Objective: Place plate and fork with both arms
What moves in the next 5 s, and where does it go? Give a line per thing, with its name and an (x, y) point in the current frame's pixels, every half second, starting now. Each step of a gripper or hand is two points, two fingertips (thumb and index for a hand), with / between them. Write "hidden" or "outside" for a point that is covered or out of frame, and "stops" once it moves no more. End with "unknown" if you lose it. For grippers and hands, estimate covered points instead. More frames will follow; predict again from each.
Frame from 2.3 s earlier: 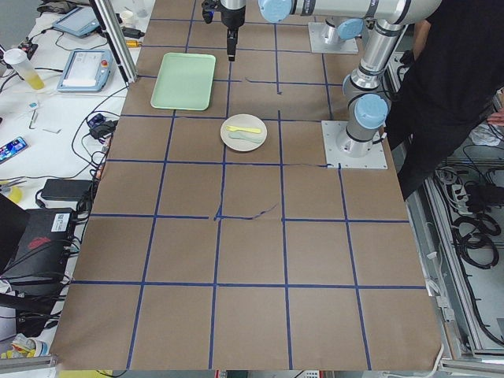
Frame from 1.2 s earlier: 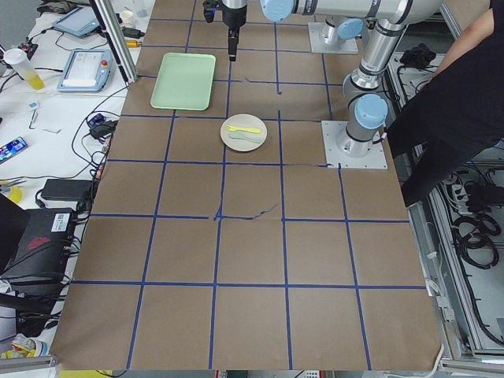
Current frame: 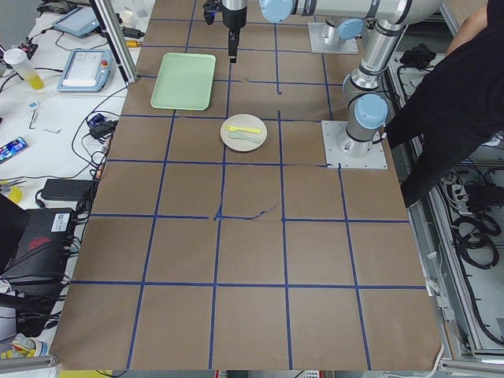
round white plate: (243, 132) (243, 132) (243, 132) (243, 132) (243, 132) (243, 132) (243, 131) (240, 128) (235, 125) (225, 117) (213, 107)
yellow plastic fork: (243, 129) (243, 129) (243, 129) (243, 129) (243, 129) (243, 129) (243, 128) (240, 125) (235, 121) (225, 113) (213, 104)
pale green spoon: (245, 137) (245, 137) (245, 137) (245, 137) (245, 137) (245, 137) (244, 136) (241, 133) (237, 129) (227, 121) (215, 112)
person's hand: outside outside outside outside outside (402, 55)/(402, 60) outside outside outside outside (432, 85)/(432, 91)
robot's left gripper: (233, 63)/(235, 47) (237, 82)/(239, 66) (241, 123)/(241, 106) (241, 150)/(240, 134) (243, 158)/(243, 143) (245, 157)/(245, 147) (245, 152)/(245, 151) (244, 150)/(244, 149) (239, 145)/(239, 144) (228, 136)/(228, 135) (217, 124)/(217, 124)

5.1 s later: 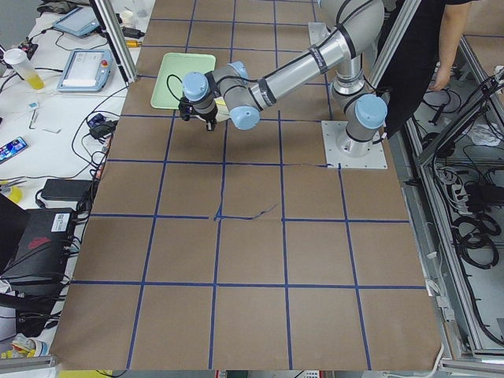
round white plate: (211, 106) (197, 92) (184, 78) (178, 72) (179, 72) stops
yellow plastic fork: (211, 102) hidden hidden hidden hidden hidden hidden hidden hidden (183, 72) (183, 72)
pale green spoon: (213, 110) hidden hidden hidden hidden hidden hidden hidden hidden (184, 79) (184, 79)
person's hand: (432, 85)/(432, 91) (436, 99)/(435, 106) (441, 113)/(438, 121) outside outside outside outside outside outside outside outside
robot's left gripper: (214, 123)/(214, 122) (197, 110)/(197, 109) (184, 98)/(184, 98) (181, 92)/(181, 91) (183, 91)/(183, 90) (184, 91)/(184, 90) (184, 88)/(184, 84) (184, 94)/(183, 79) (184, 99)/(183, 83) (198, 97)/(197, 80) (214, 76)/(214, 60)

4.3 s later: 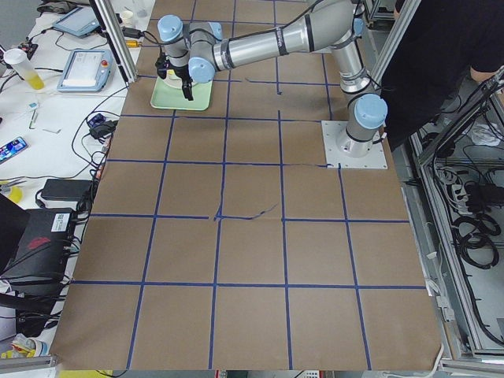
yellow plastic fork: (183, 72) (183, 72) (183, 72) (183, 72) (183, 72) (183, 72) (183, 72) (183, 72) (183, 72) (183, 71) (183, 61)
robot's left gripper: (189, 100)/(188, 83) (208, 86)/(207, 69) (221, 73)/(220, 57) (231, 74)/(230, 58) (233, 75)/(232, 59) stops
robot's right gripper: outside outside outside (232, 2)/outside (211, 31)/(212, 19) (190, 58)/(191, 47) (188, 70)/(188, 60) (188, 72)/(188, 66) (190, 75)/(190, 69) (190, 75)/(190, 71) (189, 71)/(189, 68)

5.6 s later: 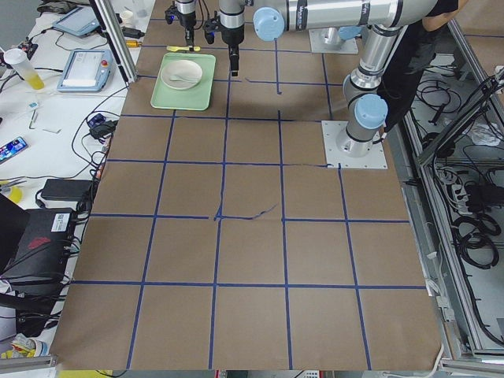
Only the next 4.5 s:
yellow plastic fork: (184, 49) (186, 53) (188, 56) stops
robot's left gripper: (235, 77)/(233, 61) (235, 77)/(233, 61) (235, 78)/(234, 62) (235, 78)/(234, 62) (235, 78)/(234, 62) (235, 77)/(234, 61) (235, 76)/(234, 61) (237, 75)/(236, 59) (240, 73)/(239, 57) (243, 68)/(241, 52)
robot's right gripper: (191, 52)/(192, 50) (194, 54)/(195, 52) (196, 58)/(197, 56) (197, 59)/(197, 56) (196, 55)/(196, 47) (206, 14)/(207, 5) outside outside outside outside

